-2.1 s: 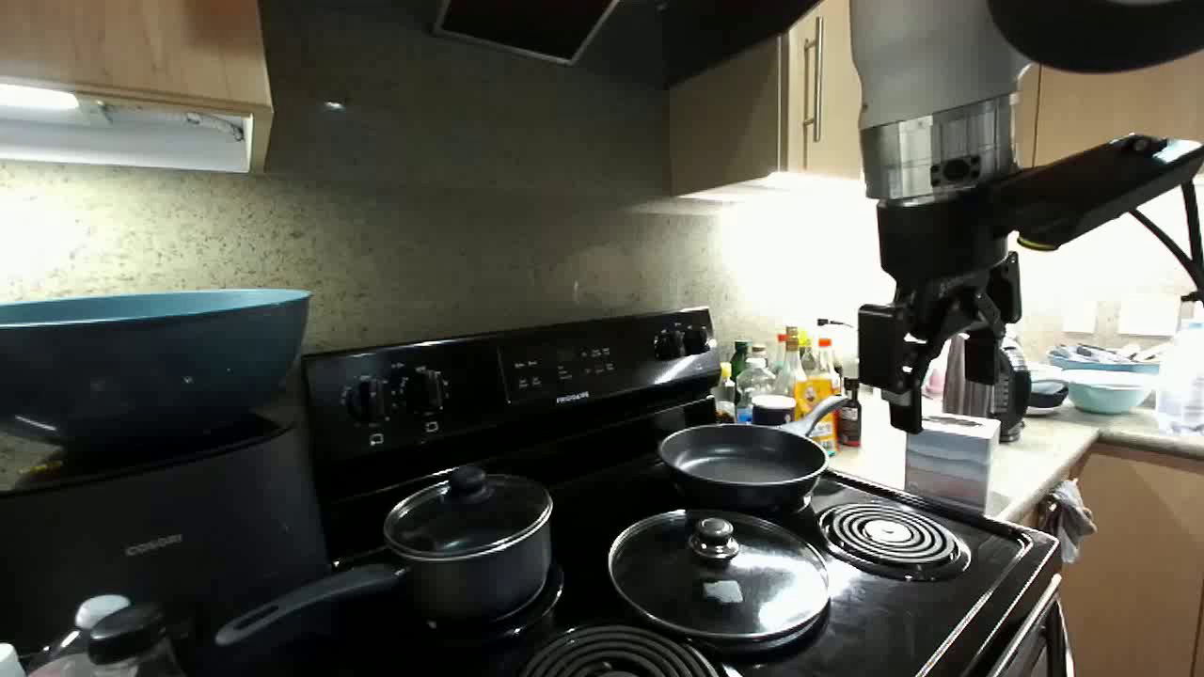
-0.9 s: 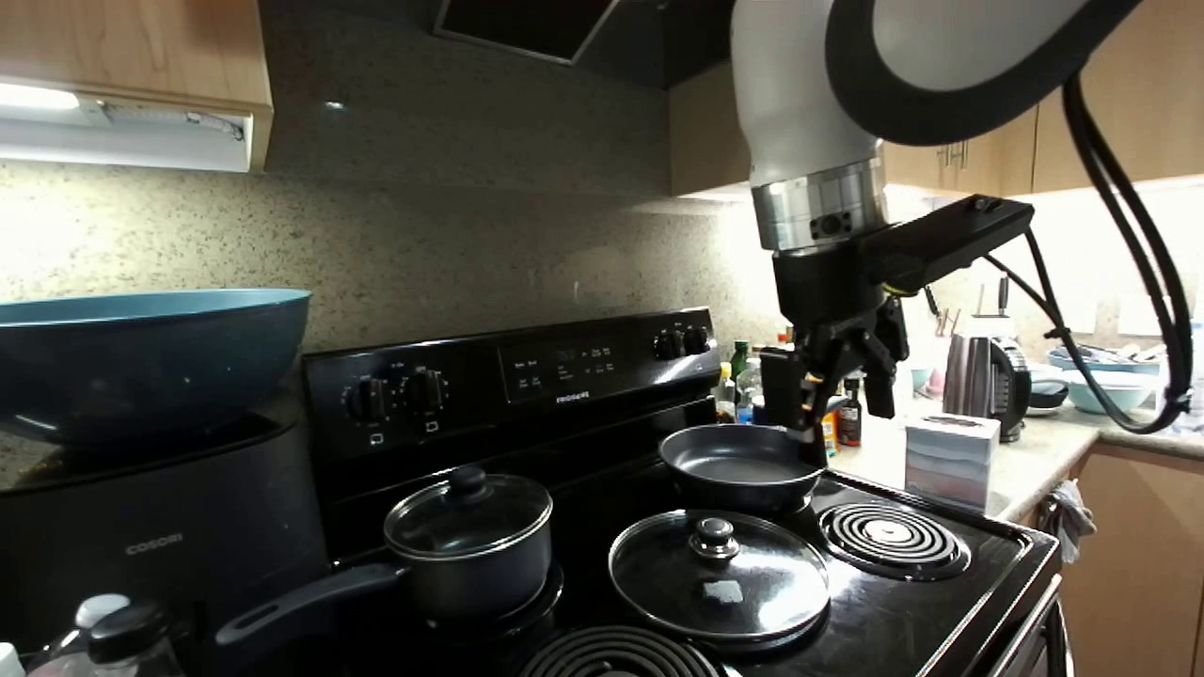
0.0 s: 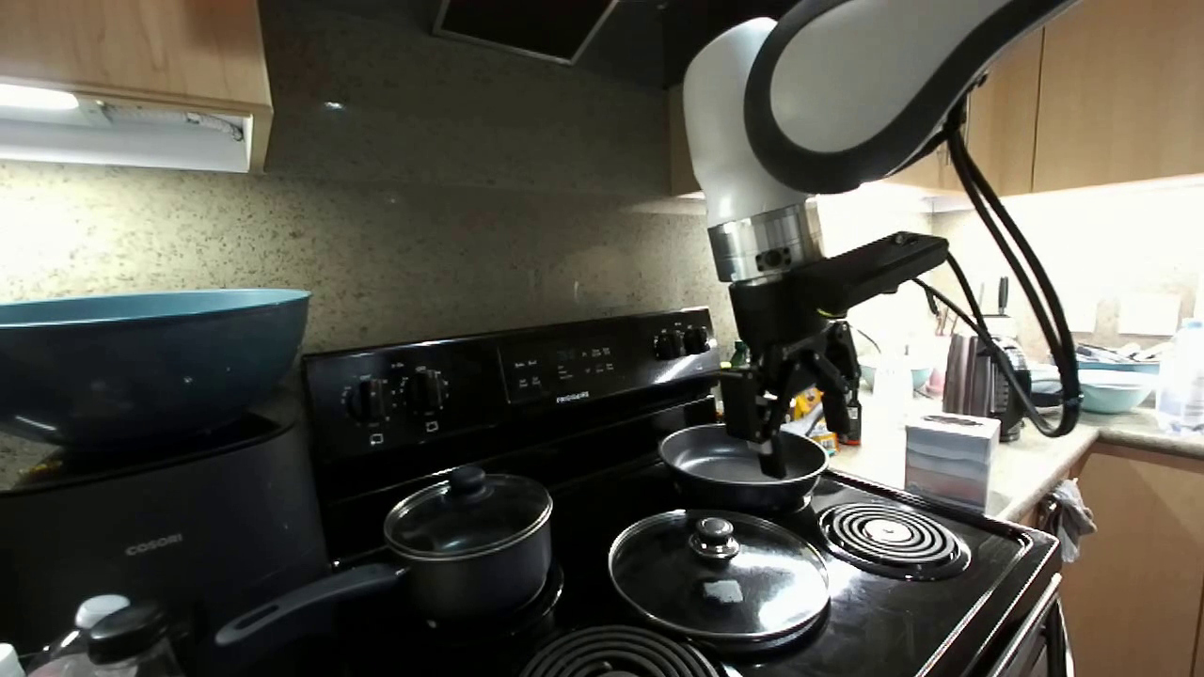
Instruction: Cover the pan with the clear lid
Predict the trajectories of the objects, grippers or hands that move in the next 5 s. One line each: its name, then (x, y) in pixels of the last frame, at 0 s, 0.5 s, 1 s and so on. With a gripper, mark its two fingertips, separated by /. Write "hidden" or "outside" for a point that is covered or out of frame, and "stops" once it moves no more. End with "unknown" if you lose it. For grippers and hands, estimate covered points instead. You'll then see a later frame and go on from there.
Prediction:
gripper: (838, 432)/(777, 473) (795, 447)/(738, 485) (792, 453)/(736, 491) (761, 484)/(719, 522) (757, 490)/(714, 525) (755, 506)/(712, 541) (753, 518)/(710, 553) (743, 526)/(702, 560) (723, 529)/(696, 551) stops

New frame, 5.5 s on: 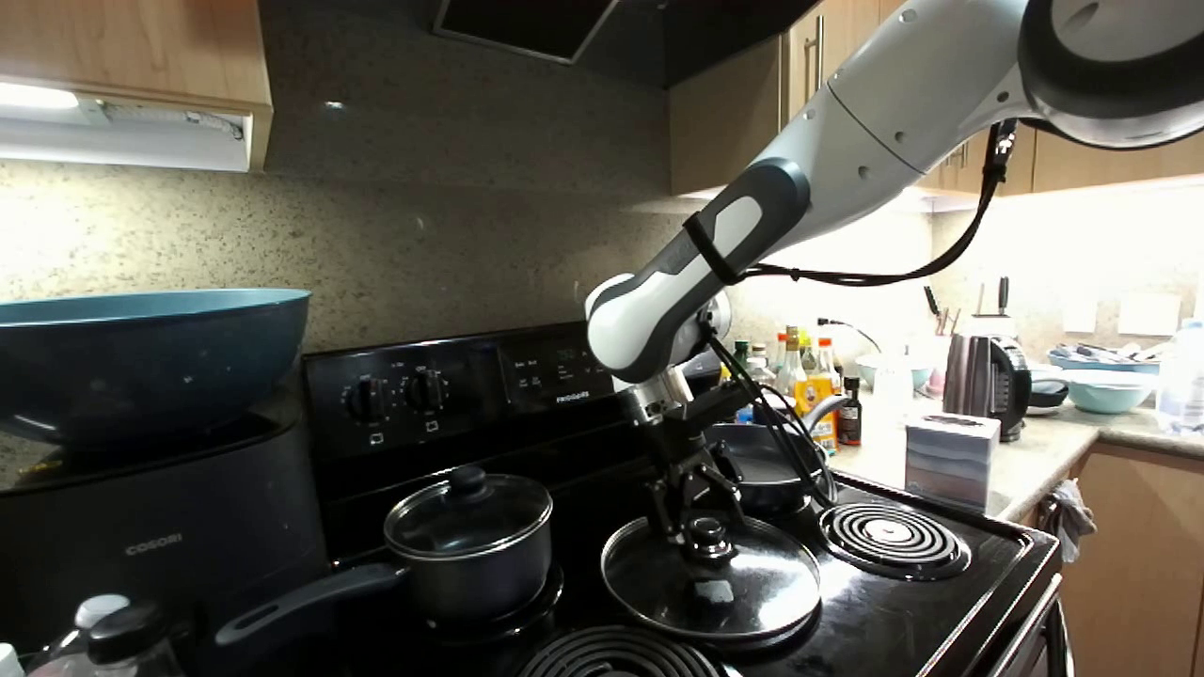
gripper: (739, 523)/(696, 559) (736, 523)/(691, 556) (733, 532)/(697, 556) (730, 532)/(701, 549) (734, 518)/(688, 543) (735, 514)/(687, 540) (728, 524)/(697, 538) (728, 524)/(696, 538) (735, 515)/(683, 538) (735, 519)/(685, 541) (728, 532)/(700, 545)

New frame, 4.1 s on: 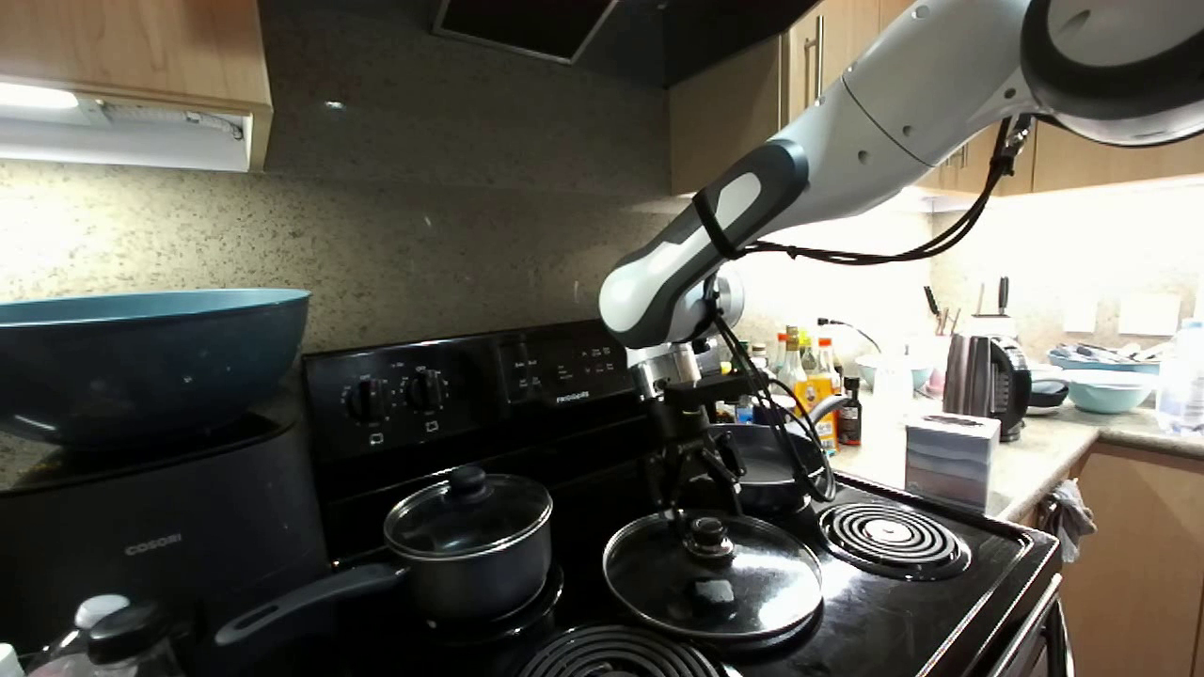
large clear glass lid with metal knob: (713, 574) (713, 574) (712, 574) (706, 571) (702, 554) (700, 552) (680, 515) (688, 459) (699, 444) (700, 437) (711, 428)
gripper: (735, 516)/(683, 539) (734, 524)/(689, 543) (728, 532)/(700, 544) (726, 532)/(698, 544) (717, 507)/(688, 519) (721, 510)/(692, 522) (696, 478)/(666, 489) (706, 426)/(675, 433) (724, 410)/(693, 416) (720, 416)/(689, 420) (723, 400)/(693, 402)

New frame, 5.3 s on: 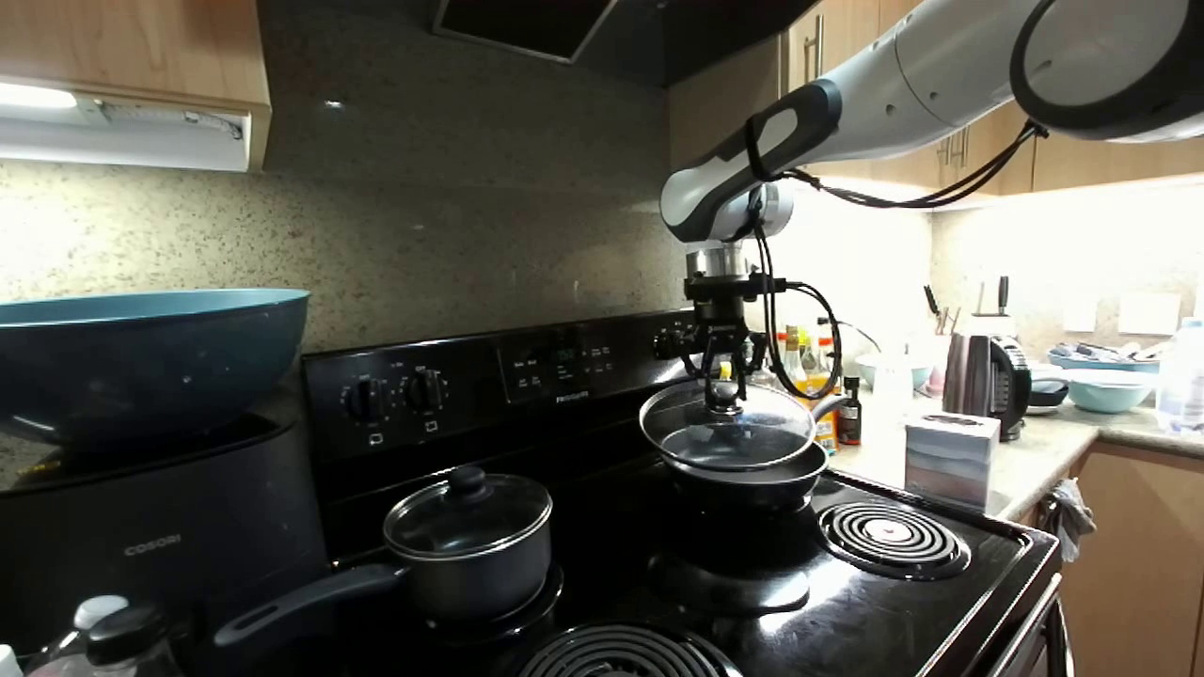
large clear glass lid with metal knob: (726, 423) (742, 446) (738, 448) (743, 449) (741, 448) (729, 433) (745, 410) (756, 424) (752, 443) stops
gripper: (743, 401)/(713, 403) (758, 423)/(729, 426) (748, 424)/(720, 427) (754, 422)/(726, 425) (752, 427)/(723, 430) (741, 409)/(712, 410) (762, 388)/(733, 388) (771, 403)/(742, 403) (769, 421)/(739, 421) stops

